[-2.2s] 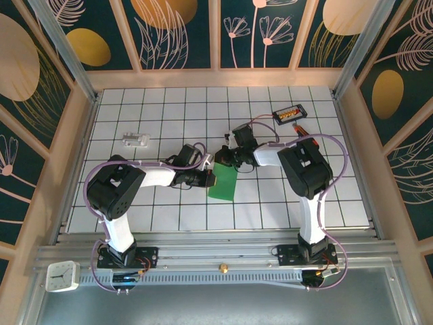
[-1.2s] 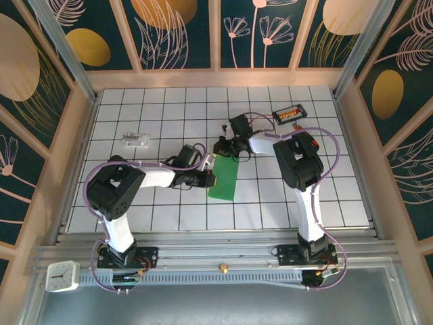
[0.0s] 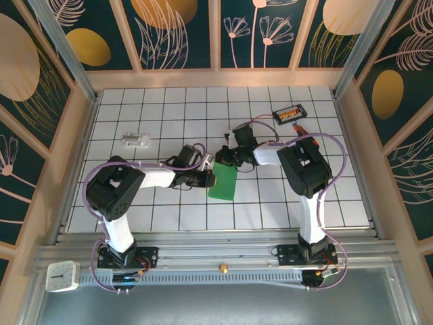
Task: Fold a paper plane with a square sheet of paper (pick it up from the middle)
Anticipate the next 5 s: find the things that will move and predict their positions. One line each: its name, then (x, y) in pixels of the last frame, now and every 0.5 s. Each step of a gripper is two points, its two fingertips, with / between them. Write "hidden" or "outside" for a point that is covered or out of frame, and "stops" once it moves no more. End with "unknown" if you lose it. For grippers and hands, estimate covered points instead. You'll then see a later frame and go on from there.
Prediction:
robot's left gripper: (214, 183)/(214, 183) (212, 178)/(213, 178) (215, 176)/(216, 175) (214, 182)/(214, 181) (213, 190)/(213, 190) (213, 199)/(213, 199) (211, 183)/(212, 183) (213, 191)/(214, 191) (217, 190)/(220, 189) stops
robot's right gripper: (216, 161)/(216, 161) (216, 161)/(216, 161) (216, 161)/(216, 161) (216, 161)/(216, 161) (216, 161)/(216, 161) (216, 161)/(216, 161) (226, 159)/(228, 159) (234, 172)/(237, 173) (233, 168)/(236, 169) (236, 191)/(242, 193) (234, 195)/(241, 197)

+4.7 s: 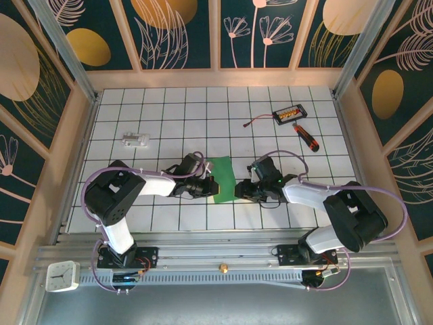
robot's left gripper: (219, 192)/(219, 192) (219, 192)/(219, 192) (219, 192)/(219, 192) (219, 192)/(219, 192) (219, 192)/(219, 192) (219, 192)/(219, 192) (218, 192)/(218, 192) (215, 181)/(223, 183) (219, 184)/(233, 196) (224, 182)/(232, 190) (227, 186)/(228, 187)
robot's right gripper: (235, 194)/(242, 196) (235, 195)/(241, 197) (233, 195)/(239, 197) (233, 194)/(237, 196) (233, 189)/(237, 191) (231, 187)/(234, 188) (234, 183)/(234, 183) (232, 179)/(233, 179) stops

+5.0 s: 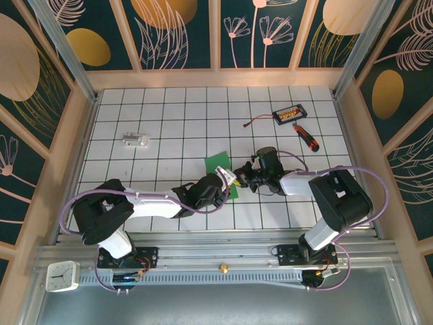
green folded paper: (221, 177) (227, 183) (231, 187) stops
robot's left gripper: (227, 186)/(228, 187) (234, 193)/(234, 194) (236, 195)/(236, 195) (234, 193)/(234, 193) (228, 189)/(229, 189) (227, 188)/(227, 188) (225, 188)/(225, 189) stops
robot's right gripper: (230, 178)/(231, 178) (239, 171)/(242, 175) (235, 167)/(237, 168) (236, 173)/(238, 173) stops

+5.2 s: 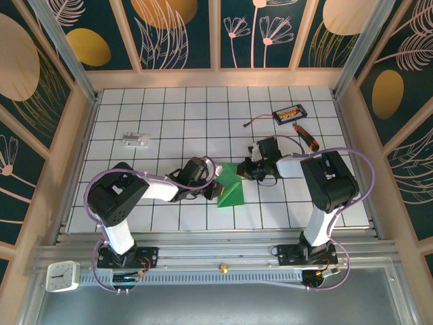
robot's right gripper: (236, 174)/(237, 174) (236, 174)/(237, 174) (236, 174)/(237, 174) (236, 174)/(237, 174) (236, 174)/(237, 174) (236, 174)/(237, 174) (236, 173)/(237, 174) (239, 166)/(242, 167) (237, 187)/(238, 188) (237, 198)/(238, 199) (237, 198)/(237, 198)

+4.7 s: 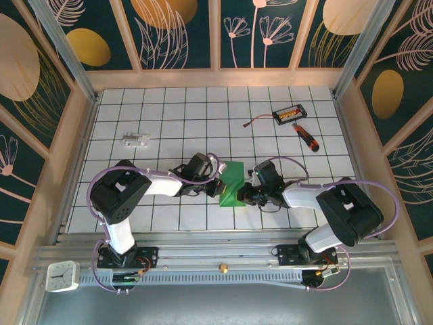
robot's right gripper: (237, 198)/(237, 198) (237, 198)/(237, 198) (239, 198)/(239, 198) (239, 198)/(239, 198) (239, 198)/(239, 198) (239, 198)/(239, 198) (239, 193)/(241, 194) (224, 197)/(224, 197) (223, 201)/(224, 201) stops

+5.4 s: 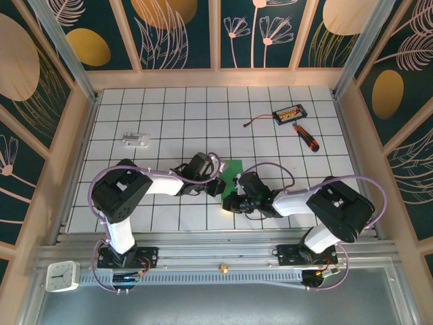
robot's left gripper: (224, 187)/(224, 187) (224, 186)/(224, 186) (224, 186)/(224, 186) (225, 185)/(225, 185) (225, 185)/(225, 185) (225, 185)/(225, 185) (225, 185)/(225, 185) (219, 179)/(225, 181) (232, 199)/(232, 199) (229, 200)/(229, 200) (226, 197)/(226, 197)
robot's right gripper: (223, 206)/(223, 206) (229, 191)/(230, 191) (226, 196)/(226, 196) (226, 197)/(226, 197) (230, 186)/(230, 186) (231, 182)/(231, 182) (234, 183)/(235, 183) stops

